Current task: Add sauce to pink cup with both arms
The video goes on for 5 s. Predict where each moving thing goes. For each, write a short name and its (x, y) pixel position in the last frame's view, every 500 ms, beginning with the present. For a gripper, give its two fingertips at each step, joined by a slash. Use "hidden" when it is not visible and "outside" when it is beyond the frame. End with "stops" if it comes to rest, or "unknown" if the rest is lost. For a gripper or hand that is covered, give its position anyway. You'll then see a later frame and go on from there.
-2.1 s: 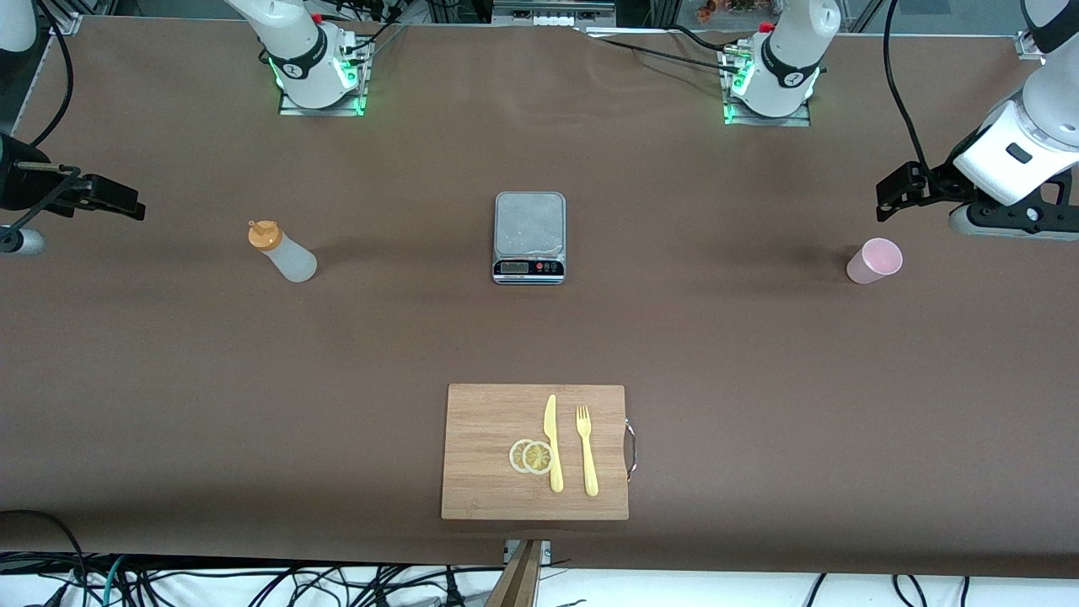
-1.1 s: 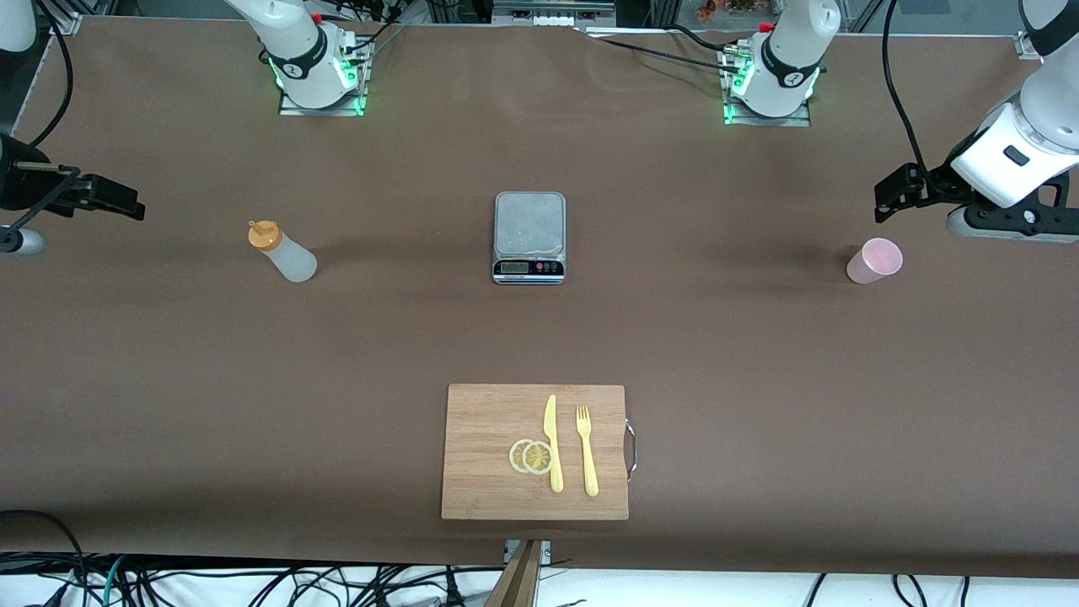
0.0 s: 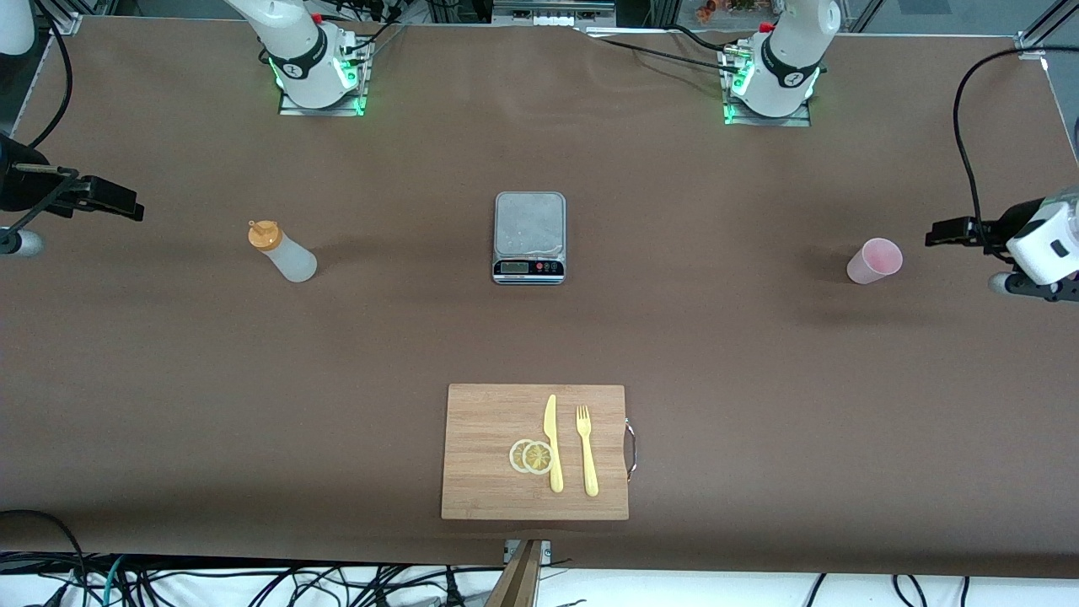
pink cup: (873, 261) (873, 261) (873, 261) (867, 261) (850, 261) (833, 261) (760, 256) (619, 243) hidden hidden hidden
robot's left gripper: (930, 238)/(984, 245) (898, 262)/(946, 272) (883, 253)/(928, 263) (883, 262)/(906, 267) (893, 264)/(895, 264) (896, 265)/(898, 266) (781, 264)/(783, 264) (612, 243)/(614, 244) (553, 212)/(555, 213) (544, 214)/(546, 214) (532, 209)/(559, 211)
robot's right gripper: (73, 211)/(138, 215) (73, 212)/(138, 215) (73, 212)/(138, 215) (73, 212)/(138, 215) (73, 212)/(138, 215) (73, 212)/(138, 215) (73, 212)/(138, 215) (73, 212)/(138, 215) (74, 213)/(139, 216) (96, 228)/(157, 231) (74, 222)/(132, 217)

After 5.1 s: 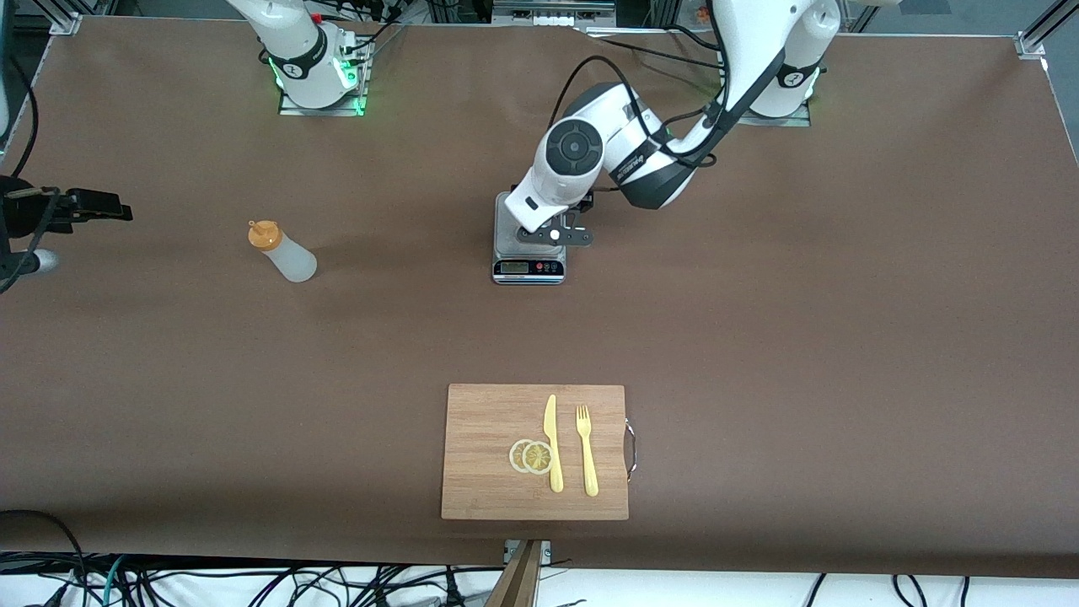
sauce bottle with orange cap: (283, 251) (283, 251) (283, 251) (283, 251) (283, 251) (283, 251) (283, 251) (283, 251) (283, 251) (270, 266) (297, 277)
robot's left gripper: (530, 207)/(562, 208) (566, 184)/(620, 184) (693, 230)/(754, 229) (832, 237)/(896, 245) (842, 217)/(908, 224) (839, 215)/(905, 223) (839, 214)/(904, 222) stops
robot's right gripper: (73, 226)/(129, 215) (138, 268)/(153, 228) (187, 281)/(184, 237) (225, 269)/(218, 223) (253, 268)/(247, 225) (269, 277)/(264, 234) (286, 276)/(279, 233) (307, 267)/(299, 228) (310, 257)/(307, 239) (297, 272)/(294, 257) (324, 285)/(321, 268)

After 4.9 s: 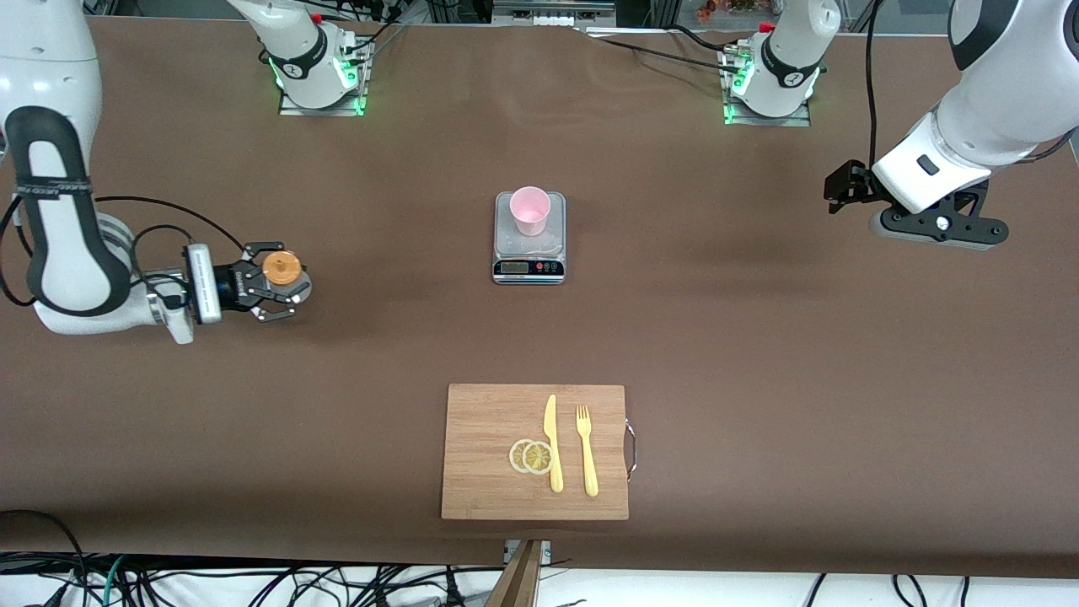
sauce bottle with orange cap: (287, 277) (350, 280) (416, 267) (449, 251) (461, 244) (465, 239) (464, 239) (462, 238) (465, 235) stops
robot's right gripper: (314, 283)/(311, 267) (372, 286)/(369, 270) (421, 277)/(420, 260) (446, 264)/(444, 248) (451, 258)/(449, 242) (458, 251)/(455, 236) stops

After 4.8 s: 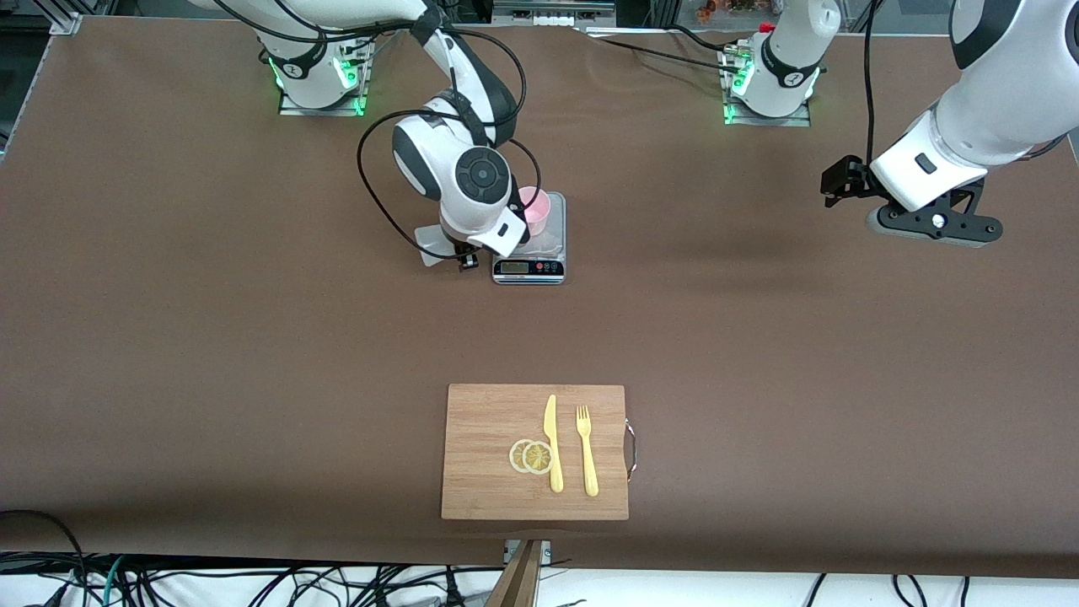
sauce bottle with orange cap: (469, 233) (469, 230) (469, 227) (470, 223) (472, 221) (470, 221) (472, 221) (475, 221) (465, 231) (427, 263) (373, 283)
robot's right gripper: (457, 252)/(454, 237) (457, 248)/(454, 233) (457, 245)/(453, 230) (453, 241)/(450, 226) (453, 237)/(450, 222) (452, 238)/(449, 222) (457, 238)/(454, 223) (467, 238)/(463, 223) (457, 247)/(452, 232) (422, 276)/(417, 261) (379, 308)/(373, 293)

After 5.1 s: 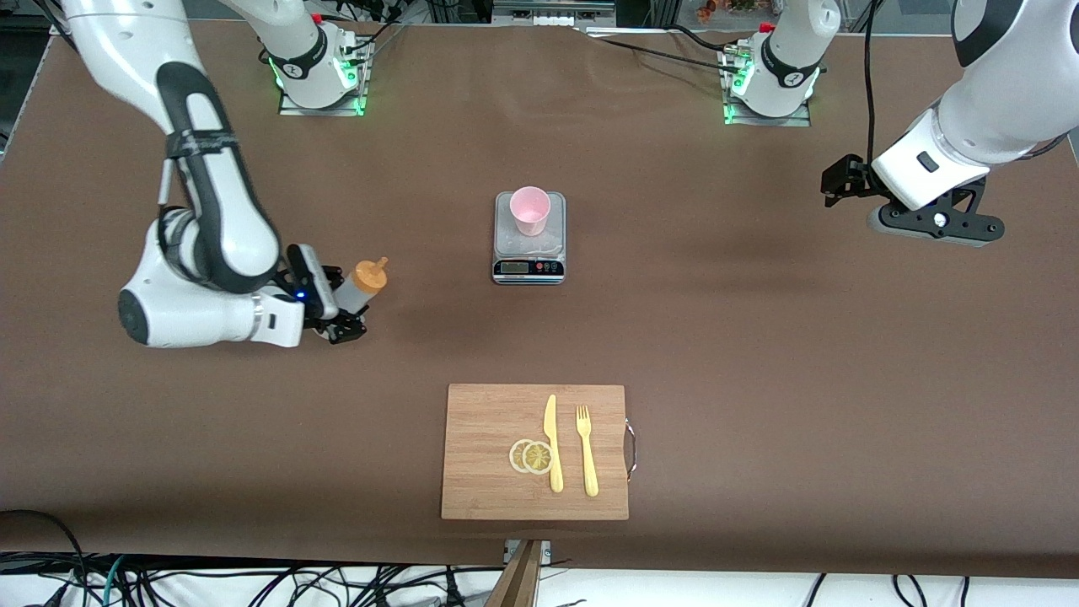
sauce bottle with orange cap: (357, 288) (296, 278) (279, 273) stops
robot's right gripper: (369, 309)/(363, 294) (322, 290)/(317, 276) (306, 278)/(302, 264) (306, 273)/(303, 258) (306, 274)/(304, 259) (307, 273)/(305, 260) (308, 273)/(306, 260) (305, 285)/(299, 249) (289, 294)/(284, 252) (240, 299)/(239, 256) (163, 319)/(165, 270)

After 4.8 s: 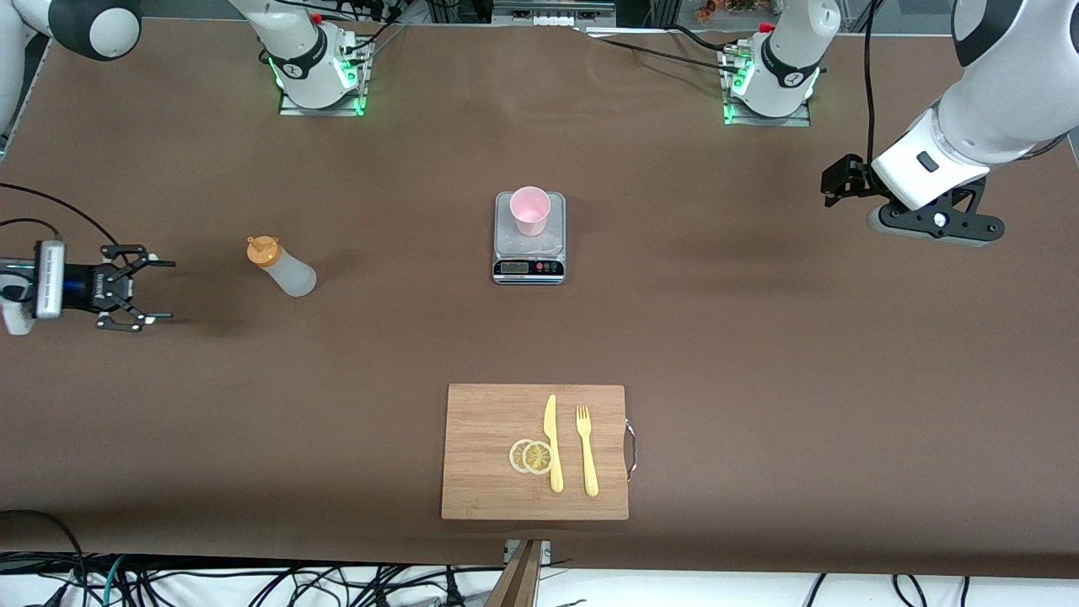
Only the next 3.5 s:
robot's right gripper: (175, 313)/(177, 266) (169, 351)/(173, 300) (200, 384)/(219, 340) (194, 356)/(238, 322) (127, 310)/(185, 278) (33, 273)/(103, 248) (27, 238)/(98, 223) (68, 223)/(135, 214)

